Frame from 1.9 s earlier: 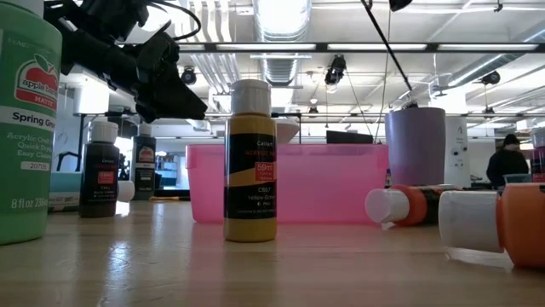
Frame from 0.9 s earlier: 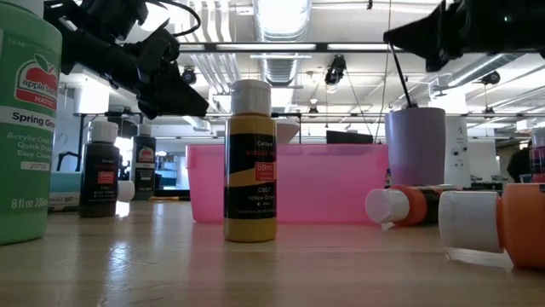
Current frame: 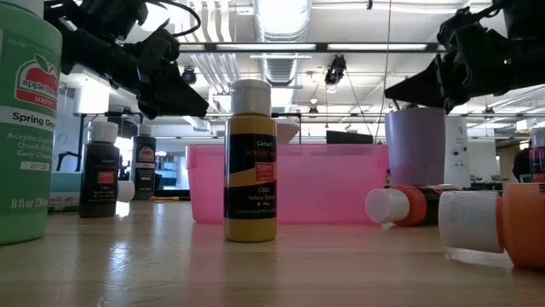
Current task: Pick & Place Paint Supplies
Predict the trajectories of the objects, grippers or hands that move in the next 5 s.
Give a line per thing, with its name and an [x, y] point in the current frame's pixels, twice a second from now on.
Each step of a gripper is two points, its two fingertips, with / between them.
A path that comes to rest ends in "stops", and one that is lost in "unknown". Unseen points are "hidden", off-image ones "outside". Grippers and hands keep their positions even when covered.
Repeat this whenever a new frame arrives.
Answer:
thin black paintbrush: [412, 143] [413, 153] [416, 153] [414, 154] stops
robot's right gripper: [384, 95]/[384, 95] [383, 106]/[383, 106] [383, 103]/[383, 108] [381, 94]/[381, 102] [368, 66]/[369, 73] [428, 88]/[434, 90] [455, 132]/[468, 131] [461, 165]/[470, 165] [455, 185]/[465, 184] [458, 194]/[475, 193] [463, 204]/[474, 203]

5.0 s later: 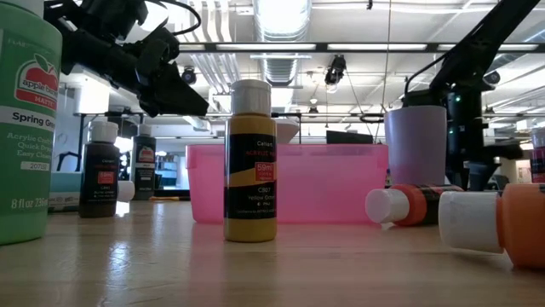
paintbrush with silver ferrule: hidden hidden hidden hidden hidden hidden [417, 43] [409, 71] [408, 99] [413, 122] hidden
robot's right gripper: [463, 204]/[474, 203] [466, 203]/[469, 202] [466, 199]/[466, 199] [458, 194]/[458, 194] [423, 153]/[423, 153] [407, 85]/[408, 85] [395, 14]/[395, 14] [395, 29]/[395, 29] [392, 66]/[392, 66] [391, 82]/[391, 82] [393, 104]/[393, 104]

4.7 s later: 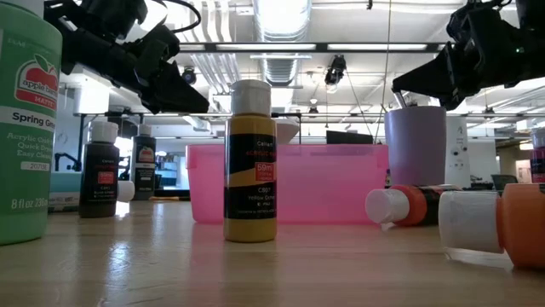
robot's right gripper: [392, 85]/[392, 85] [393, 105]/[393, 105] [394, 108]/[394, 110] [372, 41]/[372, 46] [378, 18]/[376, 26] [513, 68]/[510, 71] outside outside outside outside outside

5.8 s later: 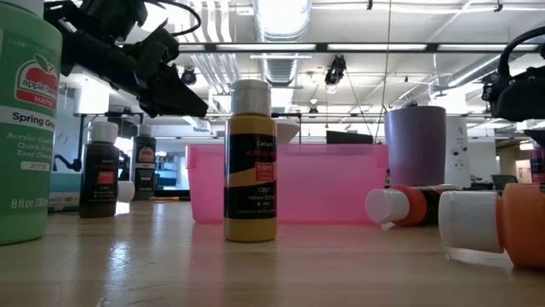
paintbrush with orange bristles: hidden hidden hidden [530, 118] [500, 67] [464, 83] [431, 78] [404, 80] [405, 109] [412, 132] [421, 146]
lavender cup: [416, 159] [416, 159] [416, 159] [416, 159] [416, 159] [416, 159] [416, 159] [416, 159] [416, 159] [419, 158] [429, 157]
robot's right gripper: outside outside outside [494, 100]/[494, 100] [423, 47]/[423, 47] [397, 38]/[397, 38] [400, 4]/[400, 4] [393, 25]/[393, 25] [384, 54]/[384, 54] [387, 84]/[387, 84] [396, 103]/[396, 103]

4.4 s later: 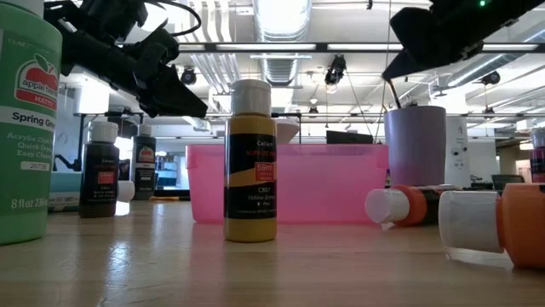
paintbrush with orange bristles: [410, 130] [419, 143] [429, 151] stops
lavender cup: [416, 159] [427, 158] [438, 156] stops
robot's left gripper: [204, 114]/[206, 109] [204, 114]/[206, 108] [204, 114]/[206, 108] [204, 114]/[206, 109] [202, 113]/[206, 109] [199, 88]/[206, 87] [167, 73]/[176, 74] [149, 72]/[160, 73] [130, 94]/[142, 97] [151, 103]/[157, 104] [140, 114]/[149, 113]
robot's right gripper: [385, 78]/[385, 78] [395, 102]/[395, 102] [401, 104]/[405, 104] [393, 27]/[401, 33] [410, 53]/[420, 52] [408, 85]/[415, 82] [355, 83]/[360, 83] [352, 114]/[359, 115] [353, 106]/[360, 108] stops

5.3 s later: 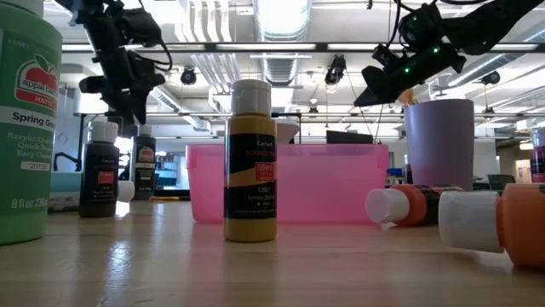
robot's left gripper: [130, 123]/[141, 123] [134, 129]/[144, 129] [138, 129]/[148, 129] [143, 131]/[152, 132] [143, 131]/[152, 132] [140, 131]/[154, 131] [142, 131]/[157, 131] [144, 131]/[159, 130] [144, 134]/[159, 134] [144, 137]/[159, 138] [143, 133]/[158, 133]

